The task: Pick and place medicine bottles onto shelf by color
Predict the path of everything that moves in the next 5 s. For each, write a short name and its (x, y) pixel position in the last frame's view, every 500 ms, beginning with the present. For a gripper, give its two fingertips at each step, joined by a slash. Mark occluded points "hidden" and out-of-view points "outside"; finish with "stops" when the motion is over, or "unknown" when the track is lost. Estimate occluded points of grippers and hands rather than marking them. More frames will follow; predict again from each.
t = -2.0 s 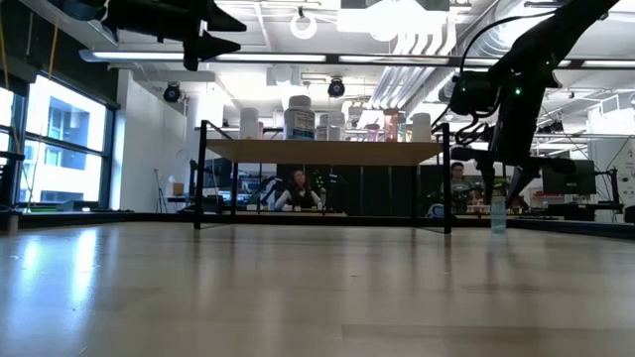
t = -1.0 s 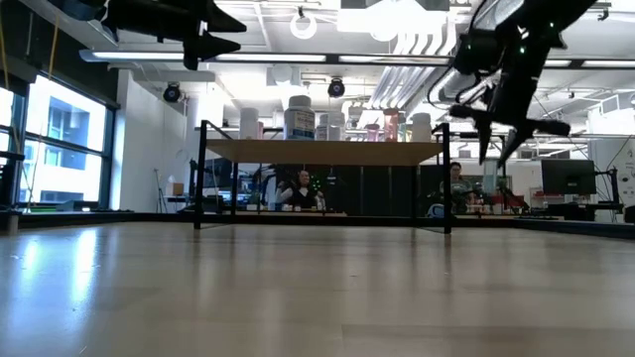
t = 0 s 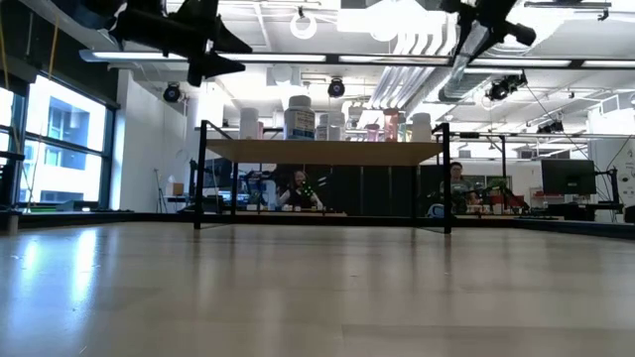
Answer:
small clear blue bottle: (458, 67) (428, 49) (403, 54) (378, 75) (369, 96) (370, 116) (372, 130) stops
robot's left gripper: (245, 67)/(252, 52) (246, 67)/(253, 52) (246, 68)/(253, 52) (246, 68)/(253, 53) (246, 69)/(252, 54) (246, 69)/(252, 54) (246, 69)/(252, 54) (246, 69)/(252, 54) (246, 69)/(252, 54) (244, 58)/(249, 40) (213, 54)/(214, 34)
robot's right gripper: (455, 62)/(464, 66) (428, 38)/(436, 44) (400, 39)/(407, 45) (374, 62)/(382, 68) (361, 92)/(370, 97) (358, 118)/(368, 122) (364, 123)/(373, 126) (362, 122)/(375, 126) (361, 116)/(376, 121) (352, 80)/(365, 86) (355, 50)/(367, 58)

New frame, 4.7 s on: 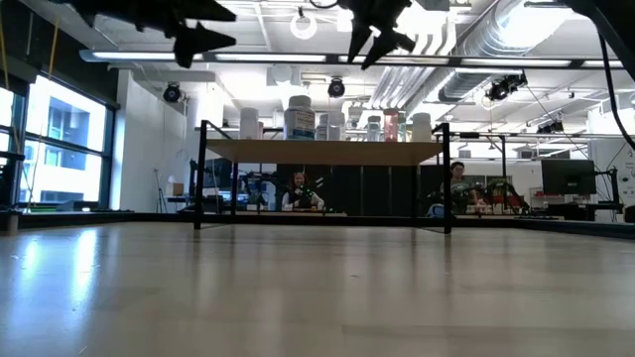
robot's left gripper: (238, 44)/(239, 24) (198, 66)/(200, 45) (175, 101)/(176, 79) (169, 117)/(168, 96) (169, 114)/(168, 92) (170, 109)/(168, 87) (168, 91)/(152, 63) stops
robot's right gripper: (350, 63)/(362, 70) (351, 39)/(362, 47) (360, 12)/(371, 18) outside outside/(439, 0) outside outside (509, 9)/(517, 22) (486, 54)/(489, 69) (492, 63)/(488, 82) (488, 99)/(484, 117)

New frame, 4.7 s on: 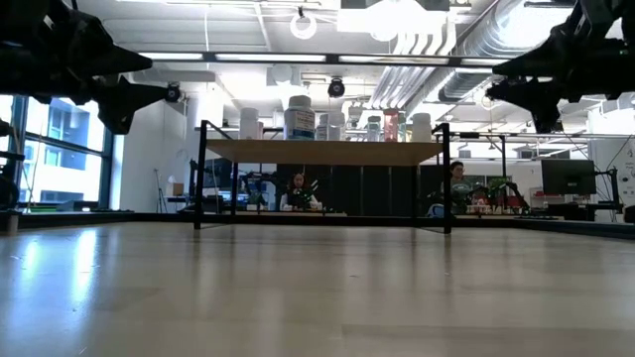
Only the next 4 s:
robot's right gripper: (491, 74)/(486, 93) (488, 99)/(484, 118) stops

